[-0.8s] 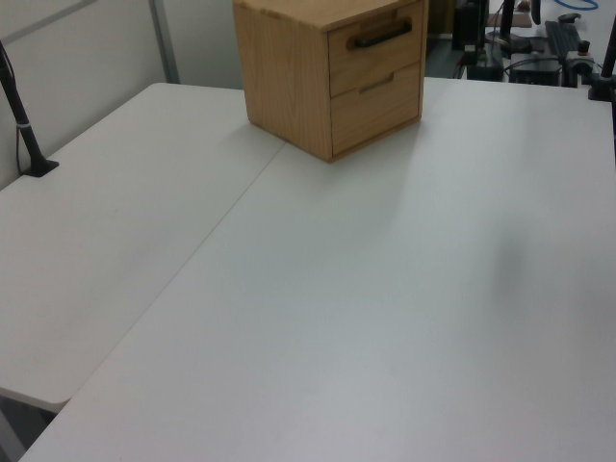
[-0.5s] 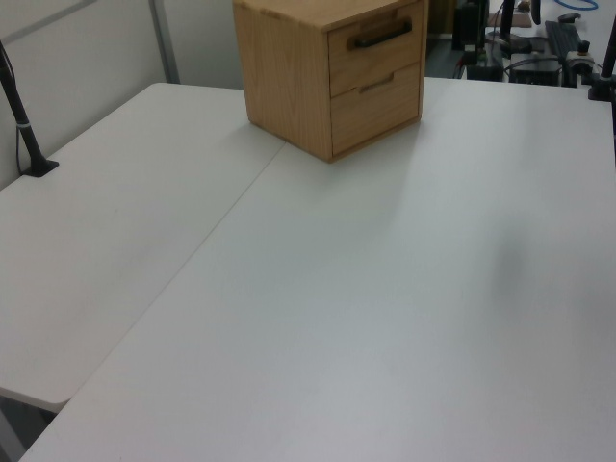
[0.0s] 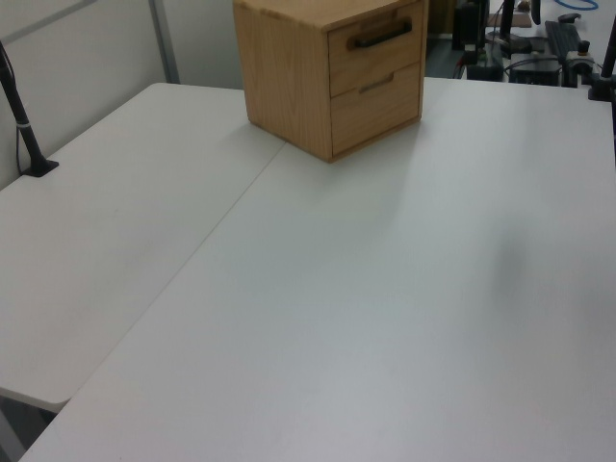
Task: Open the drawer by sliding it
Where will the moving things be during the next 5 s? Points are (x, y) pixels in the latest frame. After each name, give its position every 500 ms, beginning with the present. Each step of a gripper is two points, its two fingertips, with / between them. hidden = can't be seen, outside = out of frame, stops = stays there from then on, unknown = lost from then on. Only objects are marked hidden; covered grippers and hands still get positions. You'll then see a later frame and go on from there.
wooden drawer with black handle: (373, 48) (373, 48) (373, 48) (373, 48) (373, 48) (373, 48) (373, 48) (375, 49) (387, 55) (400, 63) (406, 68)
gripper: (478, 48)/(470, 64) (479, 47)/(471, 63) (478, 43)/(469, 59) (434, 41)/(431, 62) (406, 20)/(415, 49) (387, 21)/(398, 47) (376, 38)/(381, 51) (378, 42)/(380, 48) (400, 49)/(403, 55) (428, 64)/(432, 69) (431, 51)/(446, 69)

